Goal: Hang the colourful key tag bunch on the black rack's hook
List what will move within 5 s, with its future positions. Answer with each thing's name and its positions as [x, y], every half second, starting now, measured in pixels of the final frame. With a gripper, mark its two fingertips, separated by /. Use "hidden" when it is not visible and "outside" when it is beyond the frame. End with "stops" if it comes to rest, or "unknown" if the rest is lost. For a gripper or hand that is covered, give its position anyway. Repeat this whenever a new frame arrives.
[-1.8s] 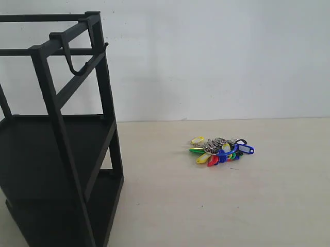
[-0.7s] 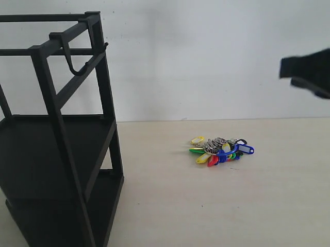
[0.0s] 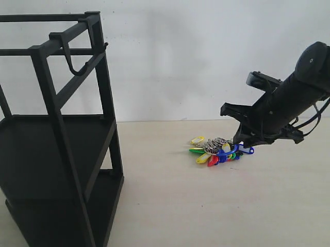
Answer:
colourful key tag bunch on ring: [221, 151] [221, 151] [220, 151] [210, 152] [210, 131] [219, 122] [217, 129] [209, 131] [180, 128] [145, 121] [107, 99]
robot's right gripper: [233, 141]/[243, 144] [224, 149]/[239, 158] [227, 146]/[240, 155] [227, 151]/[229, 152] [225, 117]/[227, 118] [238, 93]/[240, 93] [229, 91]/[231, 91] [223, 94]/[225, 93] [212, 93]/[214, 92] [164, 75]/[167, 75] [126, 49]/[129, 49]

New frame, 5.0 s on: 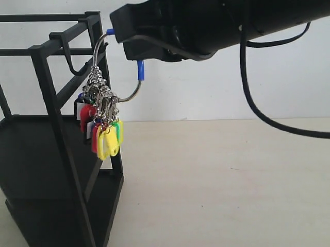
colourful key tag bunch on ring: [107, 99] [101, 110] [96, 120] [97, 122] [97, 124] [96, 129] [94, 131] stops
robot's right gripper: [126, 49]/[129, 49] [95, 62]/[98, 62] [92, 66]/[96, 66] [91, 72]/[94, 71] [88, 73]/[92, 72] [73, 73]/[103, 69] [80, 74]/[109, 69] [115, 69]/[142, 63] [170, 173]/[170, 173] [172, 158]/[172, 158] [259, 57]/[259, 57]

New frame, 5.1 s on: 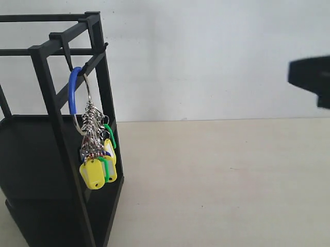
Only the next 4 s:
robot's right gripper: [294, 74]/[295, 74] outside outside outside outside outside outside stops

